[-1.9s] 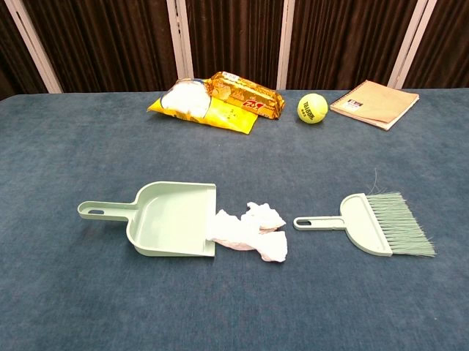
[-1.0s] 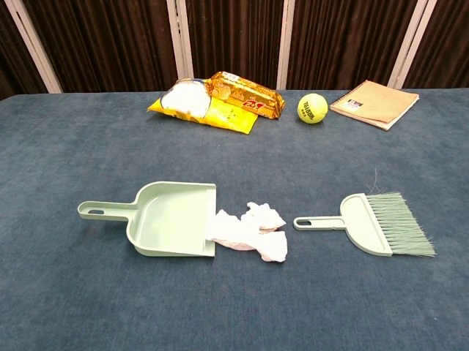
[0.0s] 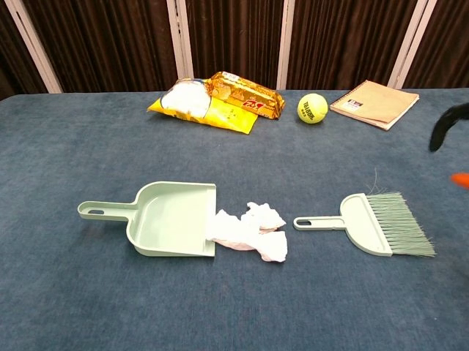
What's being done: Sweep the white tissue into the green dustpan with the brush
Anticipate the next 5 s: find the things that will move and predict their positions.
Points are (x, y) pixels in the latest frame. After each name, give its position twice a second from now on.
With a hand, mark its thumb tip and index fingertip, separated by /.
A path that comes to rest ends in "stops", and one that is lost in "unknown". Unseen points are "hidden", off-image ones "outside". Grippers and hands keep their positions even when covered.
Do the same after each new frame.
green hand brush: (371, 224) (371, 224) (371, 224) (371, 224) (371, 224) (372, 225) (366, 220) (350, 204) (342, 195) (339, 192) (343, 191)
left robot hand: outside outside outside outside outside outside outside outside outside (44, 208)/(86, 151) (76, 218)/(101, 182)
right robot hand: (452, 178)/(433, 149) (363, 221)/(350, 198) (321, 237)/(312, 217) (318, 232)/(309, 210) (323, 232)/(313, 210) (326, 234)/(320, 216) (323, 223)/(320, 207) (317, 195)/(313, 177) (316, 180)/(311, 161) (316, 175)/(311, 157) (320, 174)/(315, 155)

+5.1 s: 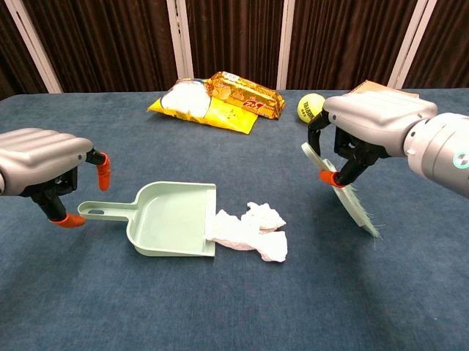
green hand brush: (344, 191) (355, 194) (355, 194) (345, 193) (335, 193) (326, 201) (283, 222) (243, 219) (237, 192) (250, 161) (282, 159)
green dustpan: (161, 219) (161, 219) (161, 221) (168, 221) (181, 226) (197, 232) (206, 234) stops
crumpled white tissue: (249, 232) (249, 232) (249, 232) (249, 232) (249, 233) (249, 233) (244, 240) (218, 246) stops
left robot hand: (83, 220)/(104, 188) (96, 224)/(112, 197) (98, 222)/(108, 205) (106, 215)/(115, 199) (118, 217)/(127, 201) (134, 224)/(143, 208) (142, 226)/(151, 210) (145, 228)/(153, 212) (146, 229)/(154, 213) (146, 230)/(155, 213) (137, 239)/(156, 198)
right robot hand: (321, 174)/(316, 155) (324, 178)/(320, 160) (324, 178)/(320, 161) (321, 176)/(316, 157) (318, 176)/(310, 150) (309, 189)/(298, 160) (264, 205)/(257, 176) (225, 195)/(219, 169) (225, 169)/(220, 148) (244, 136)/(240, 115) (282, 136)/(278, 117)

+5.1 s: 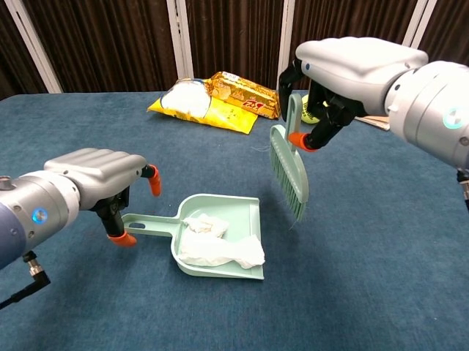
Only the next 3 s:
green hand brush: (289, 160) (317, 149) (358, 143) (362, 161) (325, 195) stops
left robot hand: (135, 241)/(157, 195) (113, 207)/(137, 150) (67, 179)/(95, 118) (46, 180)/(79, 116) (29, 171)/(60, 100) (0, 157)/(17, 83) outside
right robot hand: (290, 137)/(286, 119) (325, 127)/(321, 108) (367, 123)/(362, 105) (372, 141)/(360, 113) (360, 156)/(324, 89) (421, 170)/(380, 97) outside

